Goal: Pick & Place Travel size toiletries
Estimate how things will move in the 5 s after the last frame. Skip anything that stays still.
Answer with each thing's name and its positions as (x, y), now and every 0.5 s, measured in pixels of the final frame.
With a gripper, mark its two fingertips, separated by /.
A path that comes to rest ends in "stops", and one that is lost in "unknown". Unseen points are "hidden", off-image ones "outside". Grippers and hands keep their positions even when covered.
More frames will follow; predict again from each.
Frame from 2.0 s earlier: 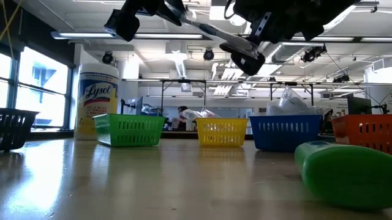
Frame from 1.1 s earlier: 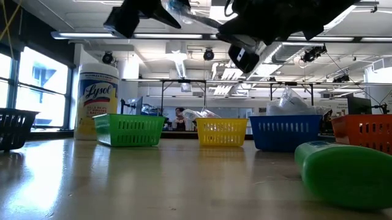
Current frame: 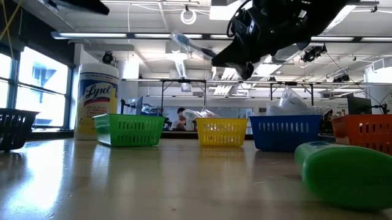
plastic-wrapped toothbrush: (204, 52) (207, 61) (210, 95) (208, 117) (211, 119) stops
robot's left gripper: (109, 9)/(109, 9) (124, 66)/(124, 66) (127, 60)/(127, 60) (128, 59)/(128, 59) (128, 59)/(128, 59) (127, 59)/(128, 59) (127, 58)/(126, 58) (120, 53)/(119, 53) (121, 51)/(121, 51) (124, 46)/(124, 46) (124, 47)/(124, 46)
robot's right gripper: (212, 63)/(212, 64) (206, 69)/(207, 70) (209, 102)/(210, 103) (207, 115)/(210, 117) (203, 110)/(211, 115) (204, 61)/(210, 68) (254, 3)/(254, 4) (278, 23)/(278, 23) (301, 14)/(301, 15) (303, 57)/(299, 58) (355, 78)/(282, 85)

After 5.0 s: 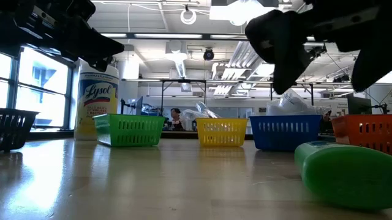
green shampoo bottle: (345, 174) (345, 174) (301, 167) (240, 107) (215, 73) (200, 47) (191, 32) (190, 35) (190, 38) (175, 46) (147, 58)
robot's left gripper: (124, 47)/(124, 46) (124, 46)/(124, 46) (124, 46)/(124, 46) (127, 44)/(127, 43) (133, 44)/(129, 35) (165, 45)/(156, 11) (181, 52)/(178, 17) (189, 60)/(188, 27) (188, 55)/(187, 48) (191, 46)/(190, 40) (146, 36)/(145, 31)
robot's right gripper: (355, 78)/(282, 85) (368, 148)/(290, 137) (351, 179)/(291, 166) (273, 138)/(247, 130) (225, 68)/(214, 60) (207, 46)/(200, 35) (207, 46)/(199, 32) (207, 46)/(199, 31) (205, 48)/(196, 32) (219, 15)/(215, 10) outside/(259, 3)

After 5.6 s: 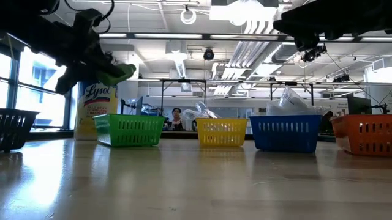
green shampoo bottle: (114, 73) (115, 78) (115, 83) (120, 92) (130, 106) (140, 120) stops
green plastic basket: (129, 130) (129, 130) (129, 130) (130, 130) (134, 130) (138, 130) stops
robot's left gripper: (118, 81)/(121, 75) (107, 91)/(112, 87) (116, 90)/(123, 87) (116, 110)/(124, 108) (131, 117)/(142, 113) (130, 118)/(154, 108) (112, 101)/(137, 90) outside outside outside (96, 4)/(96, 4)
robot's right gripper: (280, 15)/(273, 22) (278, 28)/(272, 35) (280, 34)/(274, 41) (289, 42)/(280, 49) (293, 48)/(284, 55) (292, 43)/(283, 51) (293, 41)/(284, 49) (290, 4)/(281, 15) outside (285, 12)/(285, 12) (286, 13)/(286, 13)

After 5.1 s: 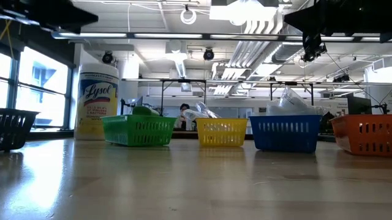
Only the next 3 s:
robot's left gripper: (98, 14)/(98, 14) (108, 55)/(108, 55) (99, 55)/(99, 55) (99, 59)/(99, 59) (96, 58)/(96, 58) (95, 70)/(95, 70) (96, 69)/(96, 69)
robot's right gripper: (284, 17)/(284, 17) (277, 28)/(277, 28) (299, 23)/(299, 23) (302, 36)/(302, 36) (309, 34)/(309, 34) (309, 37)/(309, 37) (305, 44)/(305, 44)

